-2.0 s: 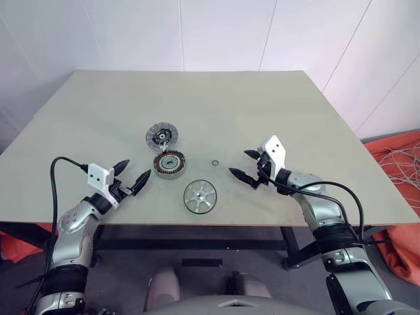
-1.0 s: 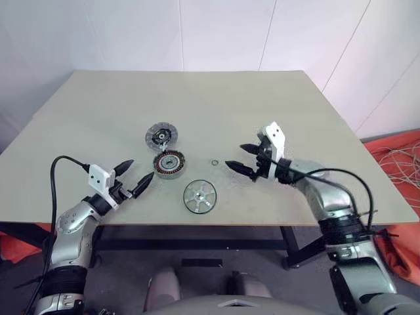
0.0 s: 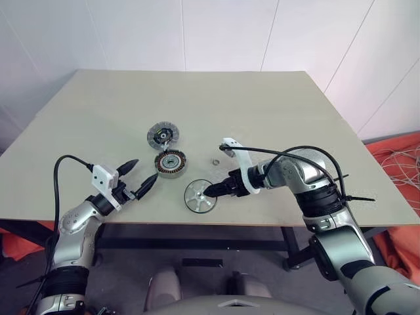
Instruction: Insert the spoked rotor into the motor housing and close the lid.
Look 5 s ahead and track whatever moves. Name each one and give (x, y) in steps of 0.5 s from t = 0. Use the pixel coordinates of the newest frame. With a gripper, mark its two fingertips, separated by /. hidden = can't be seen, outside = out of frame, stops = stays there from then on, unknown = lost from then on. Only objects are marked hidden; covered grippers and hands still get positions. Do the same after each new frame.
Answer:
spoked rotor: (200, 197) (197, 199) (213, 171) (235, 162) (248, 163) (251, 165) (249, 165) (248, 165) (245, 165) hidden hidden
motor housing with copper coils: (171, 164) (171, 164) (174, 163) (174, 163) (174, 163) (174, 163) (173, 163) (172, 163) (169, 164) (170, 163) (179, 159)
round motor lid: (163, 136) (163, 136) (167, 135) (167, 135) (168, 135) (168, 135) (165, 135) (165, 135) (162, 136) (164, 136) (179, 134)
left gripper: (139, 159)/(158, 173) (138, 159)/(158, 173) (138, 157)/(158, 171) (139, 156)/(159, 170) (139, 155)/(159, 169) (139, 154)/(158, 168) (137, 154)/(157, 168) (127, 163)/(148, 176) (126, 164)/(147, 177) (128, 161)/(150, 174) (129, 159)/(150, 172)
right gripper: (203, 193)/(208, 190) (206, 189)/(208, 188) (224, 165)/(226, 165) (246, 158)/(248, 159) (259, 156)/(265, 161) (254, 153)/(266, 155) (232, 152)/(245, 133) (194, 177)/(195, 149) (181, 182)/(181, 155) (174, 180)/(173, 154) (177, 176)/(178, 150)

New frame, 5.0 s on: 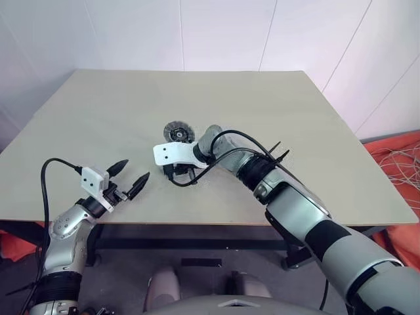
motor housing with copper coils: (179, 159) (189, 169) (193, 173) stops
round motor lid: (179, 134) (191, 142) (195, 144) stops
right gripper: (177, 176)/(178, 150) (188, 181)/(192, 158) (195, 185)/(199, 161) (202, 187)/(205, 161) (217, 175)/(215, 149) (215, 171)/(216, 149) (213, 167)/(217, 148) (211, 167)/(217, 150) (210, 169)/(216, 153) (209, 170)/(215, 156) (209, 170)/(214, 162)

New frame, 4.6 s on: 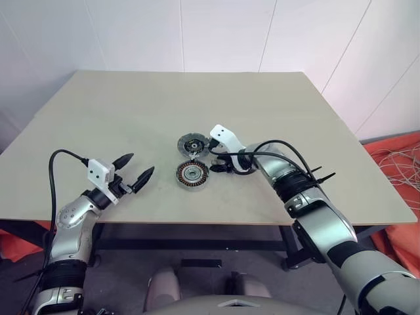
small metal ring: (215, 163) (213, 166) (211, 169) (206, 172) (194, 174) (192, 173) (192, 173) (192, 174) (192, 174) (192, 174) hidden
left gripper: (134, 154)/(155, 166) (134, 153)/(155, 166) (135, 153)/(155, 166) (137, 154)/(157, 168) (145, 159)/(163, 175) (152, 163)/(168, 180) stops
right gripper: (209, 169)/(215, 159) (209, 170)/(214, 163) (209, 171)/(212, 166) (205, 173)/(207, 170) (193, 175)/(194, 172) (190, 174)/(192, 171) (190, 174)/(192, 171) (190, 175)/(192, 172) (190, 175)/(192, 172) (188, 177)/(192, 168) (185, 177)/(194, 160)

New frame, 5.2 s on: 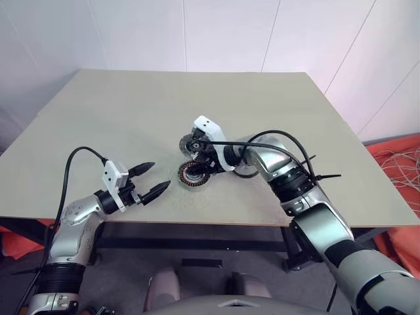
right gripper: (186, 172)/(194, 157) (193, 169)/(195, 167) (194, 173)/(196, 170) (191, 172)/(193, 169) (189, 172)/(191, 169) (192, 163)/(194, 161) (192, 164)/(194, 162) (189, 172)/(191, 170) (190, 174)/(192, 171) (188, 160)/(190, 158) (187, 166)/(189, 164)

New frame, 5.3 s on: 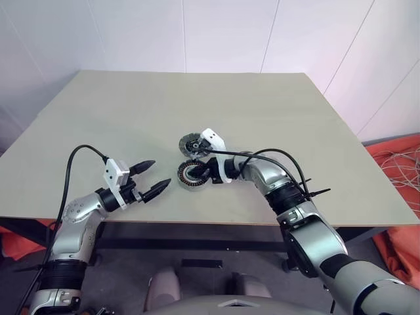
spoked rotor: (247, 165) (248, 165) (249, 165) (249, 165) (250, 166) (246, 166) (210, 163) (199, 157) (194, 162) (194, 164) (194, 167)
right gripper: (187, 173)/(189, 171) (211, 168)/(215, 169) (239, 165)/(245, 169) (259, 163)/(267, 170) (255, 169)/(259, 172) (253, 172)/(255, 172) (218, 167)/(220, 168) (205, 161)/(208, 163) (199, 165)/(202, 167) (198, 167)/(201, 169) (199, 170)/(201, 172)

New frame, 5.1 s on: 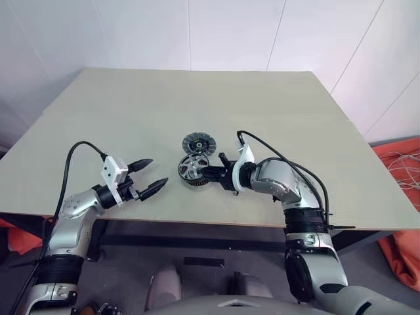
right gripper: (199, 171)/(201, 173) (199, 172)/(202, 174) (201, 172)/(203, 174) (198, 170)/(205, 178) (197, 167)/(205, 178) (199, 166)/(205, 171) (202, 164)/(205, 164) (195, 165)/(197, 163) (201, 170)/(203, 167) (212, 173)/(214, 163) (217, 187)/(218, 159)

